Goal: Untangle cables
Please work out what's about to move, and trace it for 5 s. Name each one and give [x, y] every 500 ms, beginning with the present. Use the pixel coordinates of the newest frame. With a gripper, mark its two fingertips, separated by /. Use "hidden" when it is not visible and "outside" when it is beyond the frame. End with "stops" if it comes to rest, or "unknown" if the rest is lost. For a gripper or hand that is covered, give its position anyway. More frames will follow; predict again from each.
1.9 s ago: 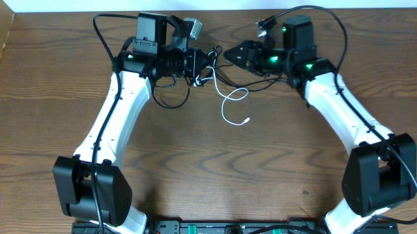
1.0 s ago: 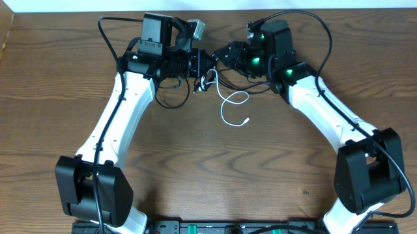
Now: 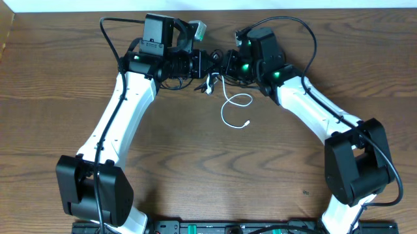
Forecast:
white cable: [229, 100] [227, 93] [189, 109] [204, 98] [215, 88] [213, 88] [208, 84] [207, 91] [210, 85] [221, 90] [219, 96]
black cable bundle: [223, 74] [240, 66] [220, 78] [232, 75] [240, 72] [235, 70] [231, 66] [231, 74] [231, 58] [245, 55] [246, 67]
robot's left gripper: [214, 63]/[215, 63] [191, 66]/[192, 66] [180, 66]/[181, 66] [212, 52]/[213, 52] [215, 43]/[216, 43] [214, 42]/[215, 42] [214, 44]/[214, 44] [201, 61]/[202, 61] [200, 64]/[201, 64] [202, 82]/[203, 82] [200, 84]/[201, 84]
robot's right gripper: [213, 65]/[213, 65] [248, 48]/[248, 48] [303, 32]/[304, 33] [244, 52]/[250, 54] [221, 57]/[228, 58] [205, 54]/[208, 55] [214, 52]/[214, 52] [218, 67]/[218, 67] [227, 43]/[227, 43] [266, 31]/[266, 31] [257, 52]/[257, 52]

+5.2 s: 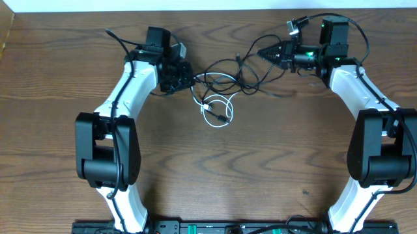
white cable: [216, 100] [213, 98] [211, 103] [209, 104] [195, 101] [193, 105] [193, 105] [193, 104] [193, 102] [209, 92] [209, 107]
black cable bundle: [241, 75] [237, 63] [236, 80] [243, 87] [229, 86] [220, 92] [220, 92] [220, 91] [222, 85] [237, 73] [241, 81]
robot's left gripper: [192, 83]/[193, 83] [179, 86]/[180, 86] [177, 88]/[178, 88] [182, 85]/[183, 85] [180, 60]/[183, 61] [172, 61]/[176, 61] [166, 71]/[169, 70] [169, 73]/[172, 72] [173, 72]/[177, 72] [188, 64]/[205, 62] [199, 72]/[219, 67]
robot's right gripper: [258, 53]/[258, 53] [266, 32]/[266, 32] [299, 6]/[299, 6] [304, 14]/[317, 15] [262, 42]/[282, 42] [213, 65]/[230, 59] [209, 68]/[227, 57] [208, 83]/[209, 81] [215, 63]/[215, 63] [224, 46]/[224, 46] [222, 48]/[222, 48]

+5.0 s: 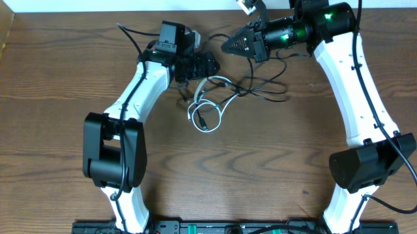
white cable: [209, 107] [219, 109] [243, 109] [247, 112] [242, 115] [242, 118] stops
black cable bundle: [241, 81] [249, 85] [269, 80] [270, 85] [260, 94] [247, 112] [240, 122] stops
robot's left gripper: [199, 72]/[219, 67] [197, 74]/[217, 71] [190, 80]/[210, 79] [172, 70]/[192, 69] [163, 59]/[185, 60] [157, 63]/[179, 63] [194, 81]/[214, 84] [205, 109]/[224, 113] [202, 116]/[219, 119] [205, 122]/[221, 126] [211, 126]/[226, 130]
robot's right gripper: [222, 48]/[222, 48] [227, 44]/[227, 44] outside [250, 26]/[250, 26] [229, 41]/[229, 41] [195, 48]/[220, 45] [256, 36]/[282, 40] [260, 39]/[288, 42] stops

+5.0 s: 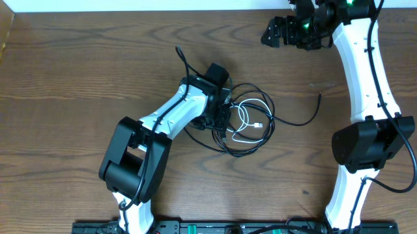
white cable: [244, 119] [245, 120] [241, 115] [223, 97] [212, 85] [212, 83] [212, 83] [210, 82] [211, 76] [206, 70] [198, 67]
black cable bundle: [240, 122] [241, 122] [242, 109] [231, 83] [220, 70] [219, 66] [218, 65] [214, 63] [209, 57] [197, 47] [190, 45]
robot's left gripper: [211, 126]/[226, 130] [213, 129]/[224, 132] [218, 121]/[219, 121] [212, 55]/[214, 55] [207, 43]/[208, 43] [208, 42]/[209, 42] [207, 40]/[208, 40] [210, 37]/[211, 37] [208, 30]/[209, 30] [156, 5]/[157, 5] outside
robot's right gripper: [262, 41]/[290, 43] [262, 41]/[290, 43] [262, 41]/[290, 44] [249, 44]/[276, 43] [236, 48]/[262, 43] [239, 47]/[264, 43] [233, 54]/[256, 49] [226, 53]/[249, 48] [234, 50]/[258, 51] [247, 58]/[270, 61] [258, 74]/[282, 77]

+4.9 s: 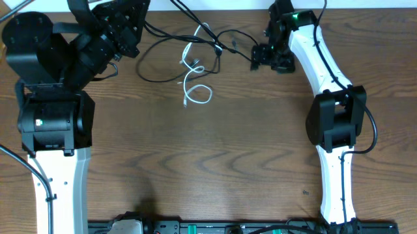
white cable: [197, 67] [201, 70] [201, 77] [216, 87] [230, 98] [242, 107] stops
black cable bundle: [191, 44] [188, 47] [184, 53] [206, 68] [227, 83] [244, 95] stops
robot's left gripper: outside [110, 6]/[111, 5] [99, 36]/[100, 35] [76, 47]/[77, 46] [140, 47]/[141, 46] [201, 60]/[210, 62] [254, 78]/[266, 83] [271, 91]/[281, 97] [271, 94]/[282, 101] [265, 91]/[276, 97] [266, 92]/[273, 96]
robot's right gripper: [253, 69]/[277, 73] [276, 76]/[301, 79] [290, 75]/[315, 80] [332, 80]/[354, 87] [266, 78]/[283, 79] [282, 61]/[303, 64] [301, 60]/[325, 67] stops

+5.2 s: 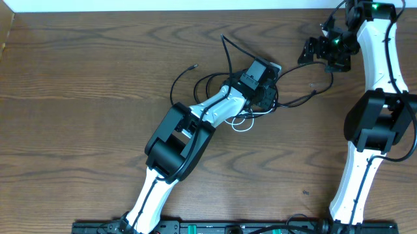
white cable: [242, 107] [242, 107] [235, 102] [228, 96] [227, 94] [219, 87] [212, 96] [212, 94] [212, 92] [209, 90] [200, 84]
black cable bundle: [244, 95] [245, 95] [235, 84] [225, 72] [222, 70] [216, 75] [210, 80] [212, 78] [214, 76] [210, 74] [201, 67]
robot's left gripper: [266, 92]/[274, 96] [269, 95]/[270, 95] [244, 65]/[245, 66] [233, 48]/[234, 49] [236, 43]/[237, 43] [220, 28]/[221, 28] outside [196, 27]/[200, 26] [211, 47]/[229, 51] [214, 45]/[218, 46] [216, 19]/[217, 19]
robot's right gripper: [298, 62]/[323, 69] [298, 62]/[323, 69] [278, 61]/[300, 66] [259, 45]/[273, 47] [245, 44]/[265, 45] [254, 50]/[273, 54] [291, 53]/[308, 57] [280, 55]/[303, 58] [278, 55]/[302, 58] [278, 56]/[303, 60] [264, 52]/[282, 54]

